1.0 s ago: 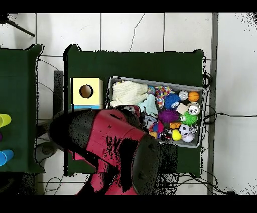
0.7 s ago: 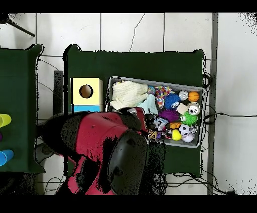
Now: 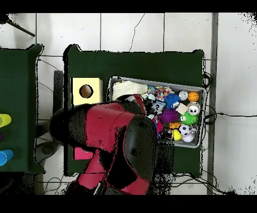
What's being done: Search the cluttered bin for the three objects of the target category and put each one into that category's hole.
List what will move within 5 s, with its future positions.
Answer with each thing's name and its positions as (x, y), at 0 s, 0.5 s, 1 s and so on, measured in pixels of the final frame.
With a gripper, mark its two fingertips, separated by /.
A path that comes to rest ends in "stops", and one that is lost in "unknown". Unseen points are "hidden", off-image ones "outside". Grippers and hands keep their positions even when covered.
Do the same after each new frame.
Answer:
light blue patterned cloth: (159, 107) (149, 95) (139, 93) (131, 98) (120, 102) hidden hidden hidden hidden hidden hidden
gripper: (155, 108)/(157, 112) (149, 93)/(151, 96) (138, 91)/(140, 94) (132, 93)/(133, 96) (121, 99)/(123, 102) (109, 101)/(111, 103) (98, 112)/(100, 114) (89, 113)/(91, 115) (81, 114)/(83, 117) (78, 119)/(80, 121) (77, 120)/(79, 122)

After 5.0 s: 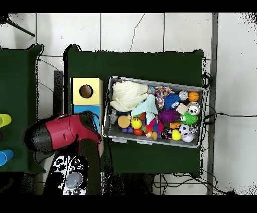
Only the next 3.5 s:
gripper: (78, 120)/(80, 122) (86, 121)/(89, 124) (89, 119)/(95, 126) (90, 116)/(96, 123) (87, 108)/(93, 115) (90, 106)/(96, 113) (112, 98)/(118, 106) (125, 87)/(132, 94)

